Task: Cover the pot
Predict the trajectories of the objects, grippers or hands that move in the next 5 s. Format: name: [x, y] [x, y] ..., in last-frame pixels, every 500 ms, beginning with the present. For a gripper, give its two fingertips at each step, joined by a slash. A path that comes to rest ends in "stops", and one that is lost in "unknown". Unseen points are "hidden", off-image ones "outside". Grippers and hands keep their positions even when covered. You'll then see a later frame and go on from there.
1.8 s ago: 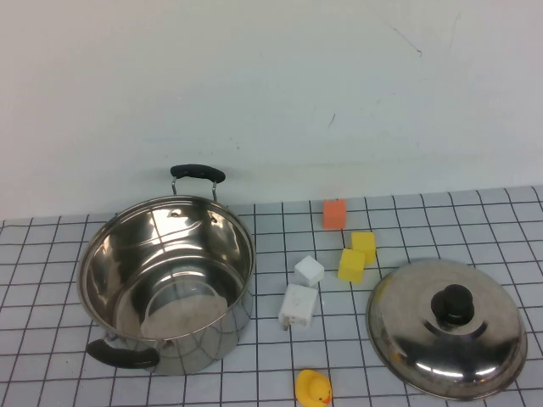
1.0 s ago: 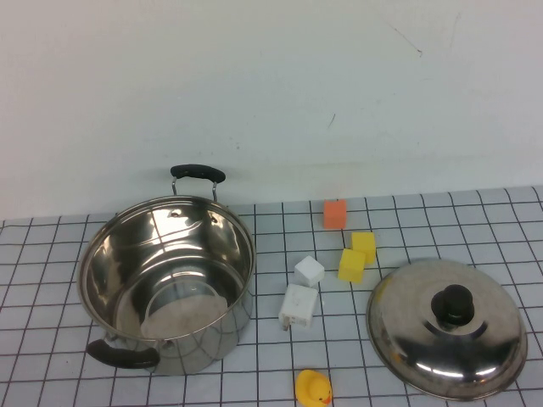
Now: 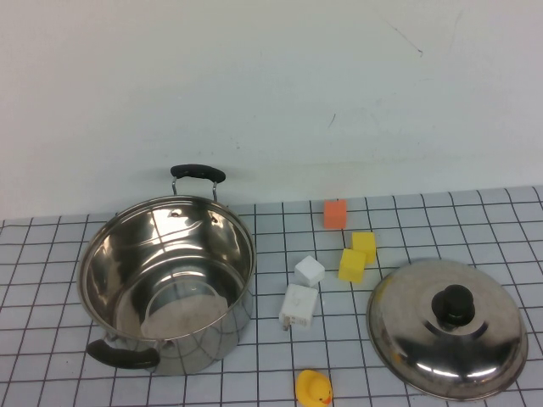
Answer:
steel pot lid with black knob: [447, 329] [447, 329] [447, 329] [447, 329] [447, 329] [447, 329] [447, 329] [447, 329] [448, 329] [448, 329] [427, 263]
robot's right gripper: outside outside [507, 220]/outside [430, 277]/[474, 271] [428, 283]/[469, 280] [420, 291]/[458, 282] [430, 293]/[469, 284] [440, 284]/[478, 274] [437, 304]/[469, 294] [440, 301]/[465, 291] [473, 283]/[494, 269]

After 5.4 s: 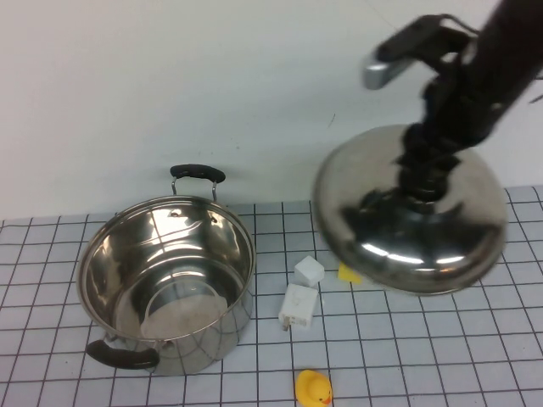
steel pot lid with black knob: [410, 209] [282, 235] [175, 256] [152, 249] [151, 250] [160, 249] [179, 236] [190, 252] [182, 252] [175, 253] [177, 255]
steel pot with black handles: [167, 279] [167, 279] [167, 279] [167, 279] [168, 279] [171, 280] [185, 279] [198, 279] stops
robot's right gripper: [406, 176]/[425, 158] [198, 225]/[213, 203] [168, 232]/[182, 209] [145, 224]/[159, 201] [161, 235]/[173, 212] [179, 248]/[191, 226] [193, 221]/[206, 198] [203, 241]/[214, 218] [202, 253]/[217, 223] [204, 256]/[218, 226] [192, 236]/[208, 206]

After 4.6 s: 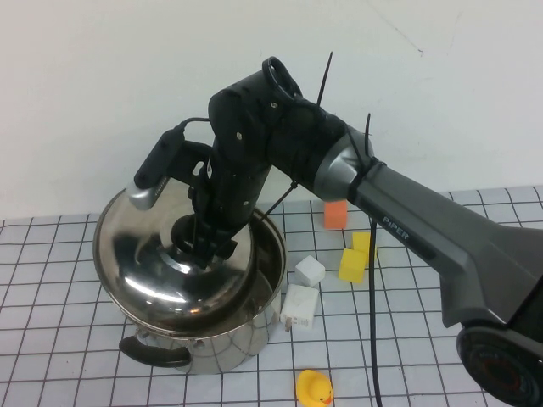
steel pot lid with black knob: [174, 253] [177, 256] [179, 257] [176, 258] [184, 252] [194, 243] [211, 243] [211, 265] [202, 262] [195, 250] [194, 251]
robot's right gripper: [203, 255]/[218, 226] [189, 239]/[205, 209] [176, 240]/[191, 210] [170, 232]/[185, 202] [177, 242]/[188, 219] [194, 220]/[203, 195] [193, 214]/[203, 189] [184, 241]/[192, 217] [181, 241]/[189, 217] [173, 222]/[181, 197] [175, 229]/[183, 205]

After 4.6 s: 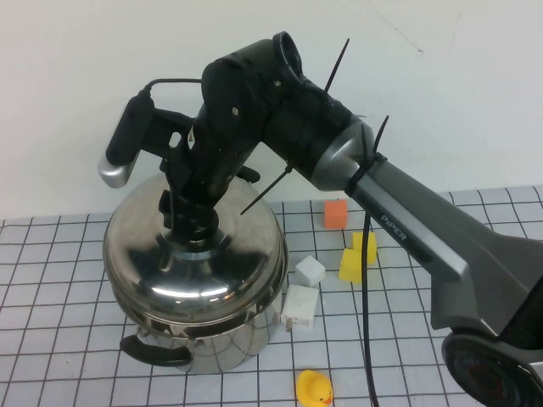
steel pot lid with black knob: [193, 248] [194, 252] [195, 256] [196, 260] [197, 257] [198, 260] [200, 267] stops
robot's right gripper: [173, 222]/[181, 197] [175, 236]/[183, 212] [175, 238]/[183, 214] [178, 237]/[186, 213] [179, 232]/[187, 207] [177, 237]/[185, 213] [175, 239]/[186, 211] [173, 236]/[186, 206] [155, 153]/[156, 152] [149, 58]/[149, 58] [382, 86]/[382, 86]

